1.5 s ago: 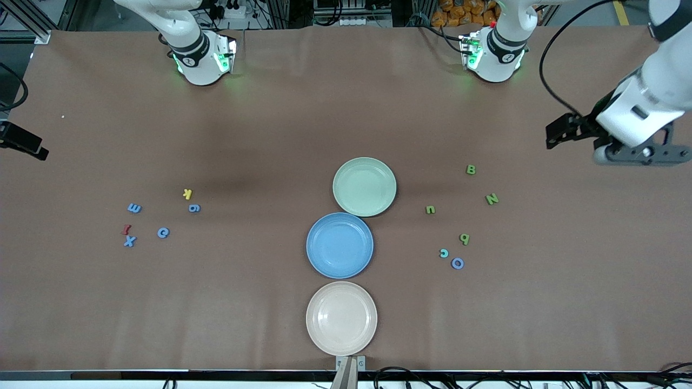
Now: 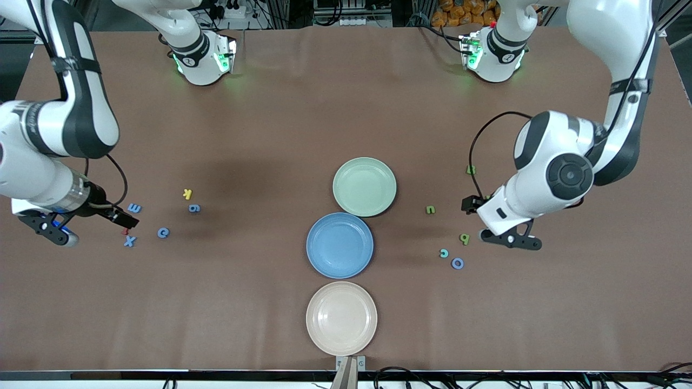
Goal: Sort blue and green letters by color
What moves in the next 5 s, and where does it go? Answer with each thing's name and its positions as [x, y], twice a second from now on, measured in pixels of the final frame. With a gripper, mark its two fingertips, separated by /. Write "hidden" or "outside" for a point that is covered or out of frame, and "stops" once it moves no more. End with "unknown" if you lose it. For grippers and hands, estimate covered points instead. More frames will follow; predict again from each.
blue letter G: [163, 232] [163, 232] [163, 232] [163, 232] [163, 232] [163, 232] [163, 232] hidden [195, 257] [226, 258] hidden
robot's left gripper: [468, 213]/[503, 219] [462, 225]/[493, 233] [459, 236]/[489, 246] [459, 234]/[488, 244] [456, 232]/[483, 242] [456, 233]/[484, 243] [455, 233]/[483, 243] [455, 233]/[483, 243] [455, 232]/[482, 243] [458, 235]/[473, 240] [460, 236]/[468, 239]
robot's right gripper: [109, 207]/[135, 223] [133, 214]/[151, 235] [152, 220]/[165, 242] [156, 221]/[168, 242] [157, 221]/[169, 243] [163, 228]/[168, 238] [161, 232]/[167, 239] [158, 244]/[167, 248] [189, 255]/[199, 256] [238, 252]/[250, 251] [292, 246]/[304, 244]

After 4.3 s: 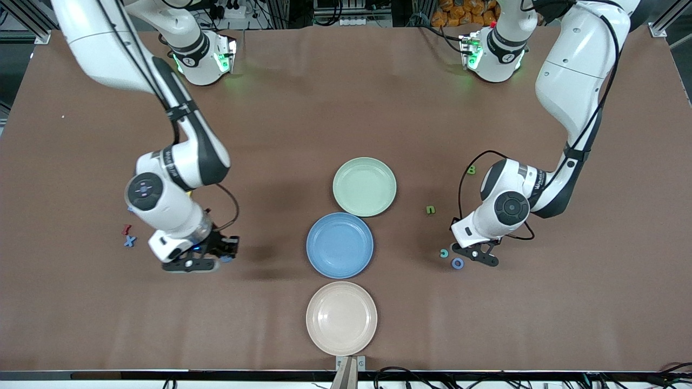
blue letter G: [226, 258] hidden hidden [335, 240] stops
robot's left gripper: [457, 234]/[478, 241] [460, 236]/[468, 239] [461, 237]/[469, 240] [456, 235]/[464, 237] [439, 225]/[447, 227] [405, 209]/[413, 209] [375, 185]/[383, 185] [369, 184]/[391, 183] [388, 203]/[417, 199] [410, 215]/[439, 211] [412, 217]/[440, 213]
robot's right gripper: [221, 255]/[233, 255] [276, 248]/[287, 246] [312, 246]/[323, 245] [324, 240]/[341, 240] [307, 243]/[336, 245] [248, 255]/[279, 253] [180, 257]/[211, 252] [159, 238]/[190, 233] [172, 224]/[200, 220] [182, 215]/[209, 211] [184, 212]/[211, 208]

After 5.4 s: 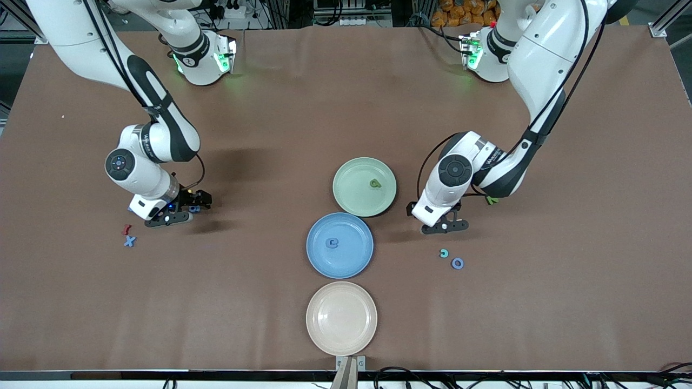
blue lowercase letter g: [195, 207] [195, 207] [195, 207] hidden hidden hidden hidden [321, 244] stops
robot's left gripper: [416, 215]/[443, 212] [412, 212]/[439, 209] [413, 212]/[440, 210] [417, 213]/[438, 211] [424, 213]/[431, 212] [427, 215]/[435, 214] [430, 214]/[438, 213] [417, 203]/[425, 202] [389, 188]/[397, 186] [369, 181]/[376, 179] [358, 173]/[368, 170]
robot's right gripper: [181, 211]/[208, 206] [187, 211]/[203, 207] [190, 210]/[200, 208] [192, 215]/[202, 214] [199, 228]/[210, 228] [238, 242]/[249, 243] [281, 243]/[292, 243] [312, 243]/[323, 243] [316, 241]/[337, 243] [297, 245]/[324, 249] [241, 254]/[270, 256]

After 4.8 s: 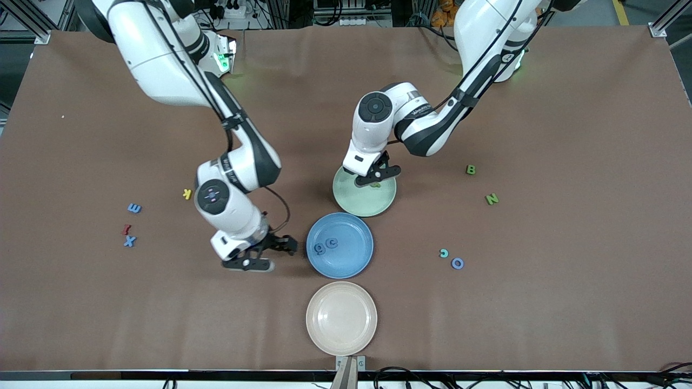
robot's left gripper: [359, 174]/[367, 172] [359, 175]/[381, 168] [400, 206]/[427, 194] [433, 214]/[461, 203] [449, 210]/[478, 200] [460, 198]/[491, 188] [478, 194]/[506, 183] [478, 190]/[505, 180] [480, 191]/[505, 181] [479, 199]/[504, 188] [478, 202]/[503, 192]
robot's right gripper: [262, 251]/[291, 253] [208, 259]/[238, 262] [147, 251]/[178, 254] [111, 239]/[140, 243] [89, 218]/[117, 222] [108, 207]/[134, 212] [113, 202]/[138, 207] [119, 202]/[143, 208] [124, 203]/[145, 208] [130, 205]/[140, 208] [128, 210]/[138, 213]

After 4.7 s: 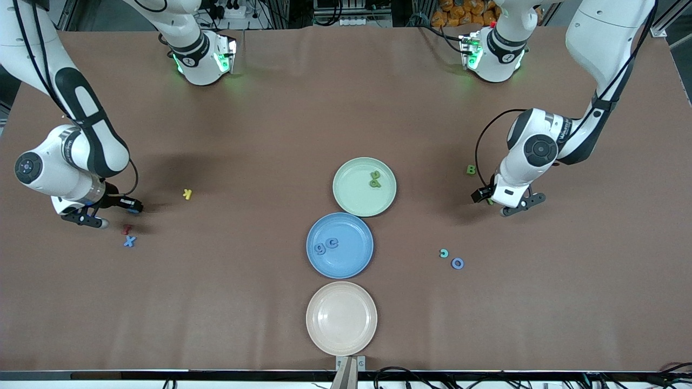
blue letter E: [134, 207] [134, 222] [163, 237] [217, 243] [273, 248] [301, 247] [326, 245] [327, 253] [327, 260] stops
robot's left gripper: [479, 200]/[503, 190] [483, 202]/[508, 193] [485, 203]/[509, 194] [483, 205]/[508, 196] [482, 204]/[507, 196] [481, 204]/[506, 195] [487, 204]/[497, 200] [485, 205]/[493, 202] [469, 218]/[478, 214] [437, 217]/[446, 213] [404, 206]/[413, 202]
robot's right gripper: [130, 206]/[140, 208] [129, 217]/[140, 220] [161, 233]/[171, 236] [216, 242]/[226, 247] [270, 245]/[280, 250] [309, 239]/[320, 244] [319, 232]/[335, 243] [295, 237]/[319, 249] [224, 256]/[252, 261] [163, 261]/[193, 262] [130, 257]/[160, 255]

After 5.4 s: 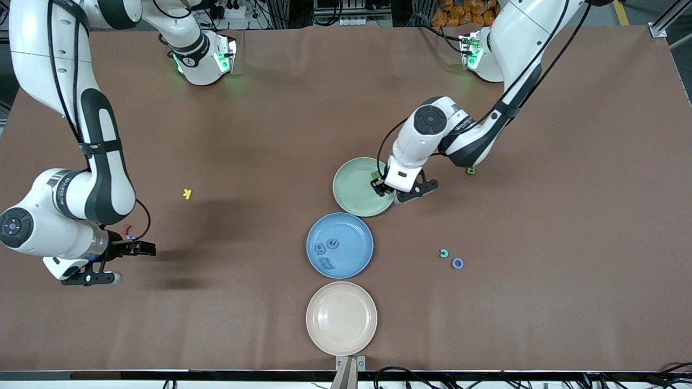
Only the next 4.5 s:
green letter N: [382, 192] [356, 186] [346, 185] stops
robot's left gripper: [380, 194]/[389, 191] [354, 183]/[363, 179] [350, 190]/[374, 179] [388, 208]/[413, 196] [404, 200]/[430, 192] [426, 194]/[453, 190] [440, 187]/[467, 186] [448, 176]/[475, 178] [448, 173]/[475, 175] [457, 171]/[483, 175]
robot's right gripper: [123, 254]/[153, 252] [105, 248]/[135, 247] [103, 246]/[132, 245] [111, 243]/[138, 243] [117, 240]/[141, 240] [122, 242]/[135, 242] [124, 242]/[133, 243] [130, 246]/[139, 246] [151, 255]/[159, 256] [194, 263]/[202, 265]

